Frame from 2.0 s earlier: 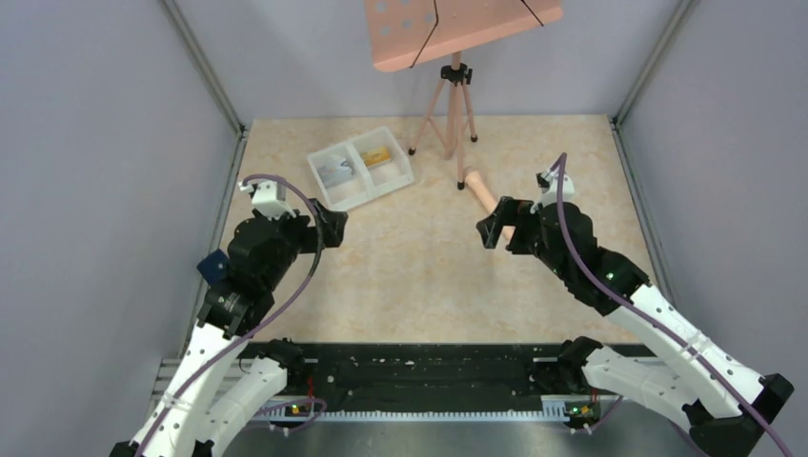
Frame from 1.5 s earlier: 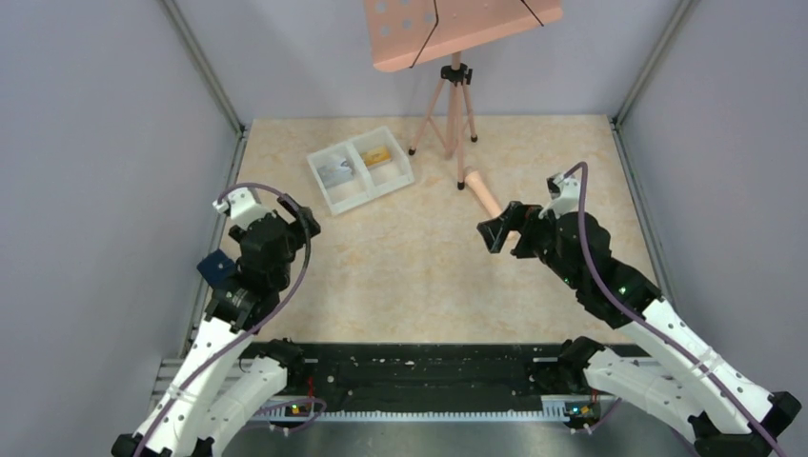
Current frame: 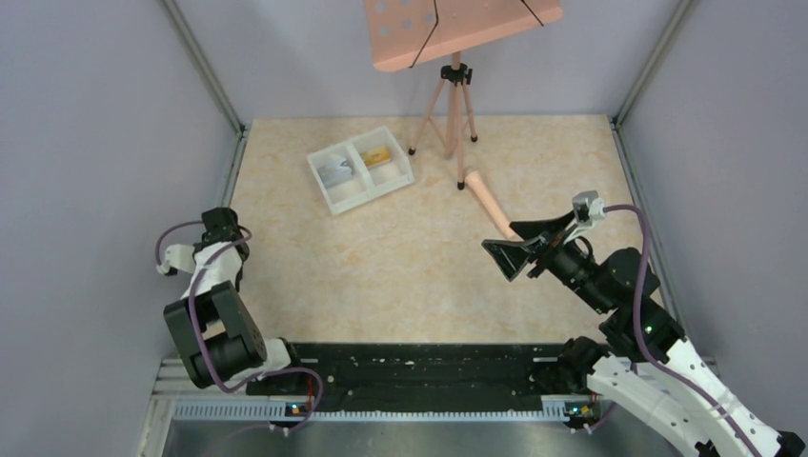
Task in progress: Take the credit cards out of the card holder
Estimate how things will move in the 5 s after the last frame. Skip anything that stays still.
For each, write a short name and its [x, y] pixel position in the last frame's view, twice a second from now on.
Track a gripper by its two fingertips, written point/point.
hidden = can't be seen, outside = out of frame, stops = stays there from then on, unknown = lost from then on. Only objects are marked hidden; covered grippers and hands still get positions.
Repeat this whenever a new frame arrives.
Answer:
dark blue card holder: hidden hidden hidden hidden [331, 268] [370, 270] [370, 270] [372, 270] [379, 270] [389, 271] [400, 273]
robot's left gripper: [225, 289]/[225, 267] [235, 288]/[233, 272] [233, 279]/[233, 279] [262, 275]/[262, 275] [330, 290]/[330, 290] [366, 287]/[375, 274] [348, 267]/[371, 253] [351, 273]/[368, 266] [374, 281]/[384, 277] [349, 272]/[365, 262] [371, 272]/[380, 266]
robot's right gripper: [483, 239]/[508, 223] [494, 236]/[520, 221] [502, 230]/[529, 219] [506, 227]/[534, 220] [502, 228]/[529, 222] [498, 230]/[524, 226] [498, 232]/[524, 227] [498, 232]/[524, 228] [489, 236]/[515, 235] [473, 245]/[495, 245] [462, 258]/[478, 259]

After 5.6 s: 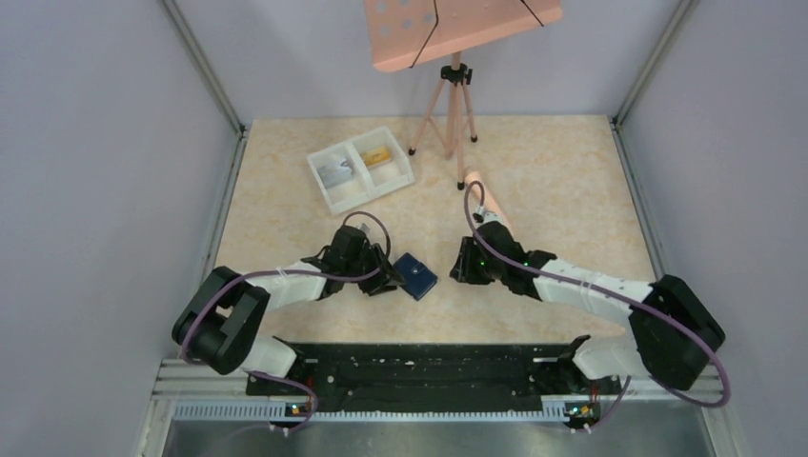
dark blue card holder: [414, 275] [413, 275] [411, 276] [409, 276] [416, 282] [422, 290] stops
robot's left gripper: [396, 286]/[404, 280] [372, 274]/[382, 267] [362, 282]/[372, 274] [364, 287]/[374, 279] [370, 287]/[380, 279] [379, 291]/[389, 282] [392, 294]/[403, 286] [406, 290]/[411, 287] [410, 287]/[410, 287] stops
robot's right gripper: [451, 273]/[459, 274] [419, 269]/[425, 267] [412, 269]/[419, 267] [409, 268]/[415, 267] [418, 271]/[419, 271] [423, 283]/[425, 283] [431, 286]/[432, 286] [428, 285]/[429, 286] [447, 277]/[447, 277] [428, 282]/[447, 279] [431, 281]/[441, 279]

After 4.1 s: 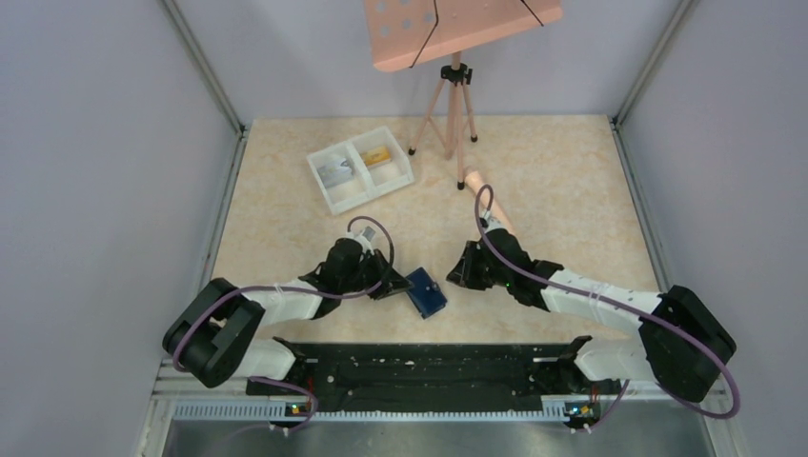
robot's left gripper: [411, 285]/[411, 285] [412, 285]/[412, 285] [411, 286]/[411, 286] [411, 286]/[411, 286] [411, 286]/[411, 286] [409, 281]/[411, 281] [394, 276]/[411, 270] [403, 278]/[422, 272] [409, 282]/[427, 277] [402, 279]/[406, 278] [393, 288]/[395, 288]
robot's right gripper: [448, 277]/[451, 278] [424, 283]/[444, 279] [434, 281]/[443, 279] [432, 282]/[442, 280] [430, 286]/[436, 285] [445, 280]/[445, 280] [441, 277]/[441, 277] [438, 279]/[438, 279] [437, 277]/[437, 277] [462, 284]/[462, 284] [467, 290]/[469, 290]

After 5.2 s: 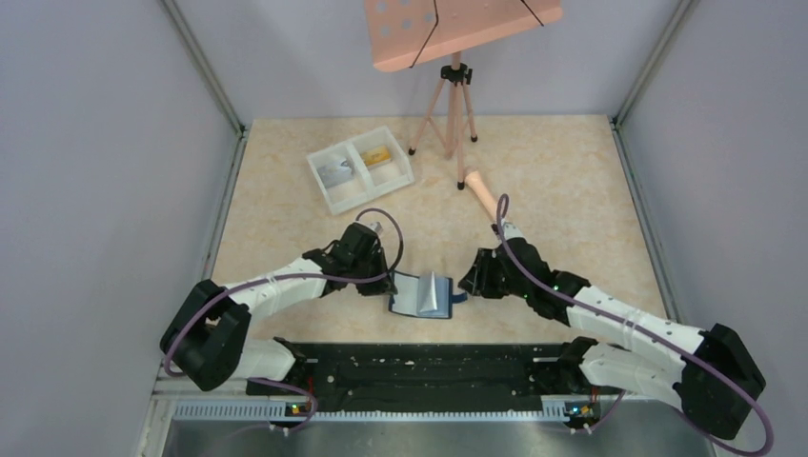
robot's right gripper: [460, 283]/[469, 284] [441, 286]/[456, 287] [440, 296]/[455, 298] [430, 299]/[444, 301] [429, 301]/[441, 302] [425, 296]/[437, 297] [424, 294]/[433, 295] [425, 294]/[432, 294] [423, 293]/[430, 293] [411, 290]/[419, 290] [415, 291]/[423, 292]

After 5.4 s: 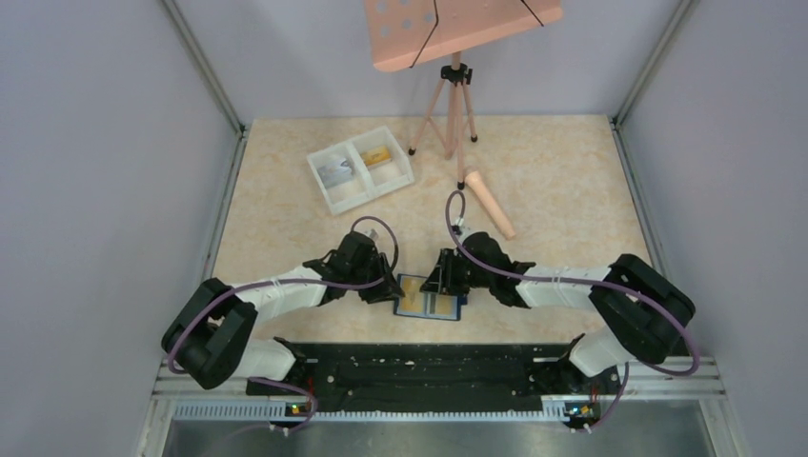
dark blue card holder: [428, 297] [436, 298] [437, 298] [438, 299] [439, 299] stops
robot's left gripper: [395, 297]/[403, 294] [405, 295]/[405, 295] [406, 295]/[406, 295] [400, 296]/[409, 292] [407, 295]/[417, 291] [411, 297]/[419, 294] [419, 297]/[419, 297] stops

